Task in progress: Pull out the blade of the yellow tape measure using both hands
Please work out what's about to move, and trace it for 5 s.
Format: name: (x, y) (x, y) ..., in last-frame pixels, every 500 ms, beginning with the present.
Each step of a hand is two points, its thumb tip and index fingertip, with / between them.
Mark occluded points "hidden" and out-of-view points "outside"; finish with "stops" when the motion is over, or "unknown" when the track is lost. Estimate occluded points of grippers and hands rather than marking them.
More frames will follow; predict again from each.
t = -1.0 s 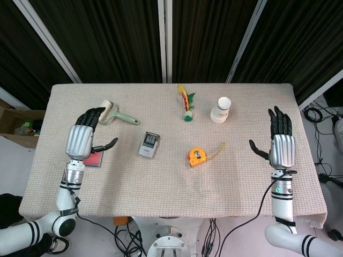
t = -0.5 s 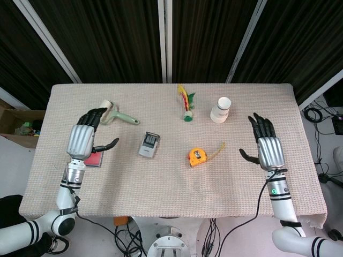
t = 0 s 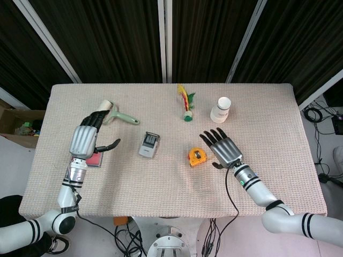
yellow tape measure: (197, 157) (197, 157) (197, 157) (197, 157) (198, 150) (200, 130) (189, 123) (178, 122) (175, 122) stops
left robot hand: (120, 140)/(109, 111) (120, 140)/(109, 111) (119, 140)/(108, 112) (118, 140)/(108, 113) (118, 139)/(107, 111) (117, 137)/(105, 108) (126, 132)/(120, 102) (150, 129)/(149, 106) (163, 128)/(163, 114) (163, 126)/(165, 117) (166, 125)/(168, 118)
right robot hand: (213, 163)/(200, 135) (205, 165)/(192, 142) (200, 165)/(190, 146) (199, 165)/(190, 147) (198, 157)/(193, 140) (197, 139)/(202, 121) (186, 131)/(194, 113) (174, 129)/(182, 112) (171, 129)/(179, 111) stops

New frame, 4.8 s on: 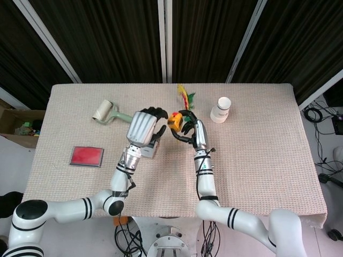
left robot hand: (165, 125)/(167, 118) (168, 125)/(170, 119) (170, 124)/(171, 120) (169, 123)/(169, 119) (168, 122)/(167, 118) (167, 120)/(165, 117) (165, 117)/(163, 115) (162, 113)/(160, 112) (155, 107)/(151, 107) (139, 98)/(135, 100) (125, 92)/(122, 96)
right robot hand: (171, 128)/(179, 111) (171, 129)/(178, 112) (170, 130)/(177, 112) (170, 131)/(177, 112) (169, 131)/(176, 112) (169, 132)/(176, 113) (168, 133)/(175, 114) (168, 134)/(175, 115) (168, 135)/(175, 116) (172, 136)/(179, 117) (174, 137)/(180, 118)

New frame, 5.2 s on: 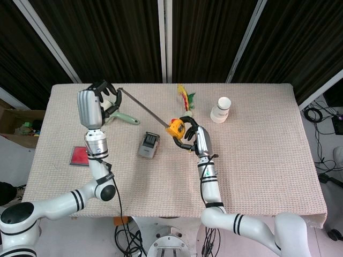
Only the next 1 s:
yellow tape measure: (176, 128) (183, 130) (192, 134)
left robot hand: (120, 90)/(116, 93) (100, 84)/(96, 88) (77, 81)/(73, 86)
right robot hand: (174, 137)/(180, 118) (181, 139)/(187, 120) (191, 143)/(198, 126)

